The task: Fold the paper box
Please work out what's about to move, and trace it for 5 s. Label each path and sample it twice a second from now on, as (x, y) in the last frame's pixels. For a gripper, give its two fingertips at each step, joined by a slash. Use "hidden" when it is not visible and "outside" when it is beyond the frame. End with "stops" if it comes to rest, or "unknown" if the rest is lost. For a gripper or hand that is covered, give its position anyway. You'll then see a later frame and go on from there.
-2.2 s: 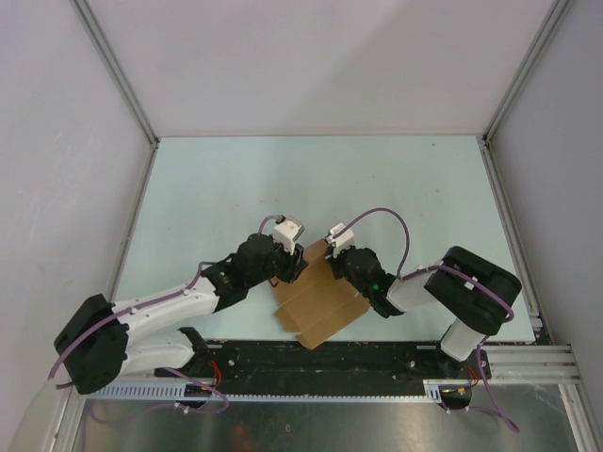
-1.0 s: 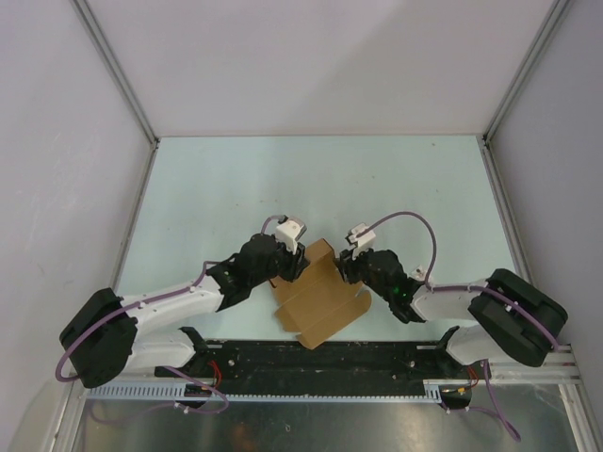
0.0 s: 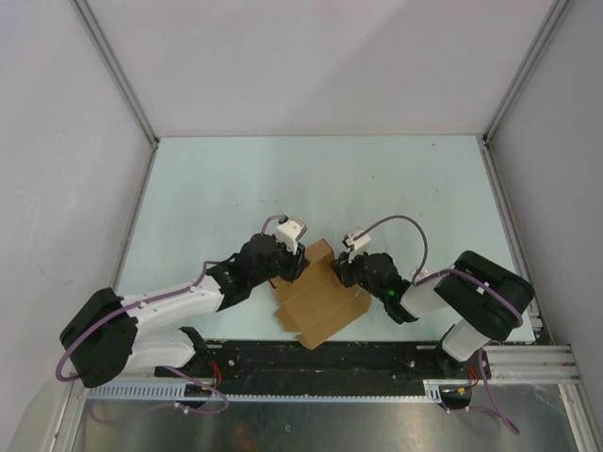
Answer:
robot's left gripper: (302, 256)/(309, 262) (305, 257)/(312, 262) (306, 257)/(313, 262) (305, 257)/(312, 262) (305, 257)/(312, 262) (305, 257)/(313, 263) (303, 257)/(312, 264) (303, 257)/(312, 265) (303, 257)/(312, 264) (299, 255)/(309, 263) (283, 242)/(296, 248)
robot's right gripper: (330, 263)/(333, 261) (329, 265)/(335, 261) (340, 250)/(340, 250) (331, 246)/(331, 246) (327, 247)/(327, 247) (325, 249)/(325, 249) (324, 252)/(324, 252) (325, 255)/(325, 255) (325, 258)/(329, 255) (346, 255)/(354, 252) (337, 276)/(342, 273)

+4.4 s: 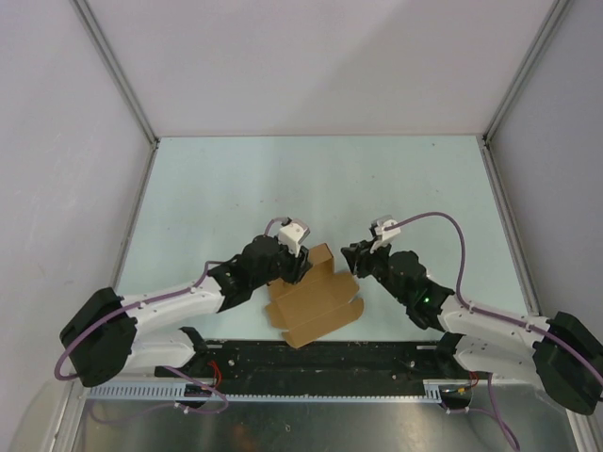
robot's left gripper: (301, 256)/(311, 263) (288, 244)/(301, 251) (271, 245)/(281, 248) (256, 246)/(267, 248) (264, 278)/(276, 281) (250, 299)/(275, 303) (247, 295)/(276, 295) (249, 294)/(278, 293) (257, 292)/(282, 291) (262, 282)/(286, 284) (266, 280)/(283, 281)
robot's right gripper: (342, 249)/(350, 245) (342, 272)/(348, 269) (319, 293)/(326, 287) (333, 259)/(344, 254) (339, 250)/(351, 244) (330, 242)/(341, 235) (325, 242)/(334, 235) (325, 242)/(334, 235) (325, 243)/(334, 236) stops

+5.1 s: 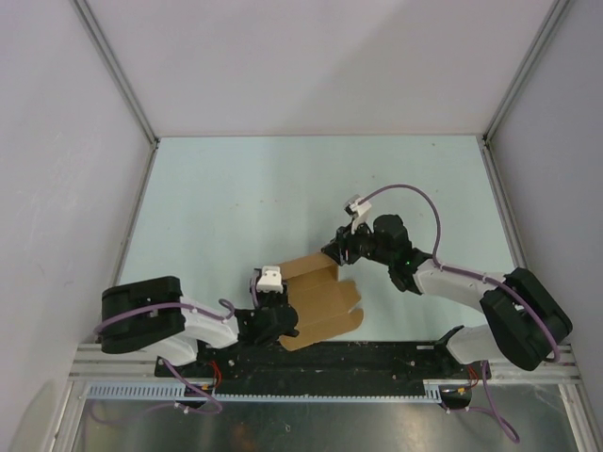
robot's left gripper: (269, 279)/(281, 279) (273, 273)/(274, 273) (273, 266)/(278, 266) (271, 263)/(286, 264) (275, 265)/(287, 269) (255, 253)/(269, 255) (245, 256)/(259, 257) (242, 256)/(256, 257) (240, 257)/(258, 258) (243, 257)/(267, 260) (226, 244)/(258, 243)
robot's right gripper: (322, 248)/(330, 242) (316, 261)/(324, 254) (316, 261)/(325, 254) (318, 257)/(328, 250) (319, 251)/(328, 244) (295, 250)/(296, 249) (281, 255)/(282, 253) (277, 260)/(277, 259) (285, 244)/(291, 239) (323, 254)/(336, 242) (310, 286)/(318, 263)

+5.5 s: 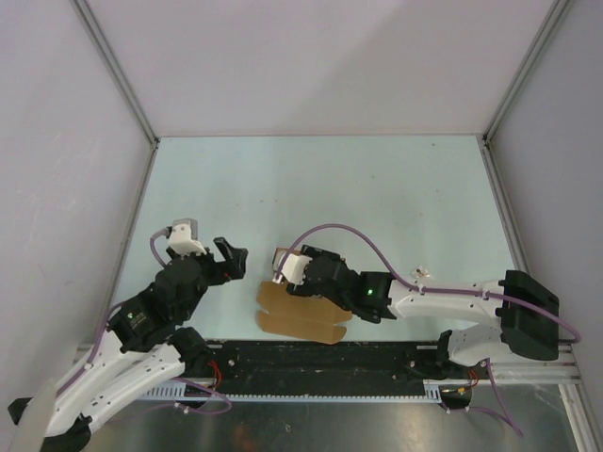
robot's left gripper: (214, 254)/(244, 249) (226, 275)/(253, 269) (238, 295)/(260, 288) (245, 297)/(262, 293) (251, 292)/(265, 290) (254, 292)/(266, 290) (258, 292)/(270, 291) (264, 290)/(275, 290) (269, 290)/(279, 290) (272, 290)/(281, 290) (274, 291)/(282, 292)
robot's right gripper: (305, 274)/(313, 253) (322, 268)/(341, 259) (355, 306)/(375, 307) (352, 309)/(370, 313) (352, 305)/(366, 310) (347, 304)/(357, 308) (345, 305)/(354, 308) (342, 304)/(350, 307) (338, 303)/(346, 305) (329, 300)/(338, 302) (323, 301)/(332, 303)

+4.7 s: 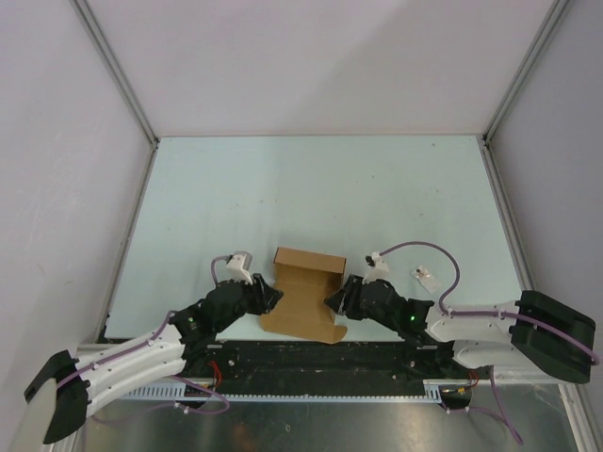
robot's left gripper: (273, 291)/(281, 292) (275, 293)/(283, 295) (275, 293)/(287, 295) (275, 294)/(290, 297) (274, 291)/(290, 294) (272, 294)/(291, 299) (273, 294)/(292, 299) (278, 296)/(296, 301) (282, 296)/(300, 301) (280, 288)/(298, 294) (261, 300)/(281, 301)
robot's right gripper: (325, 301)/(334, 302) (321, 301)/(330, 303) (321, 301)/(329, 303) (321, 301)/(329, 303) (320, 301)/(329, 303) (320, 302)/(329, 303) (320, 302)/(329, 303) (320, 302)/(328, 303) (320, 302)/(328, 304) (323, 297)/(332, 299) (338, 313)/(354, 317)

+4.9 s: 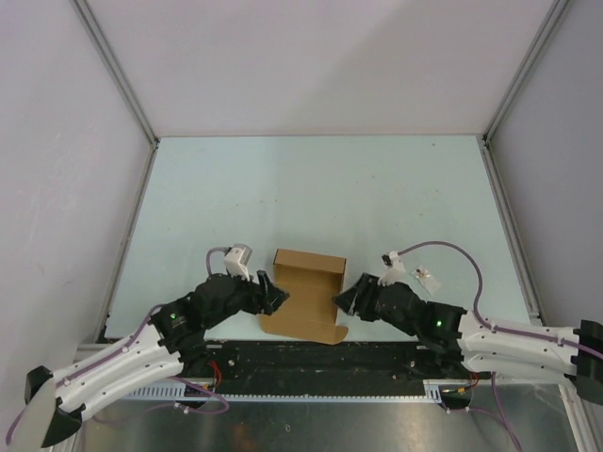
robot's left gripper: (268, 289)/(287, 293) (258, 320)/(279, 319) (254, 317)/(276, 315) (259, 317)/(279, 316) (261, 315)/(280, 315) (266, 313)/(284, 314) (272, 316)/(290, 317) (273, 316)/(291, 318) (281, 305)/(298, 309) (280, 295)/(298, 301) (270, 285)/(288, 291)
robot's right gripper: (334, 299)/(346, 302) (344, 332)/(362, 335) (342, 330)/(356, 334) (340, 328)/(352, 332) (332, 325)/(342, 329) (326, 326)/(336, 329) (322, 327)/(332, 330) (318, 327)/(328, 330) (330, 316)/(341, 319) (344, 315)/(362, 318) (334, 283)/(353, 277)

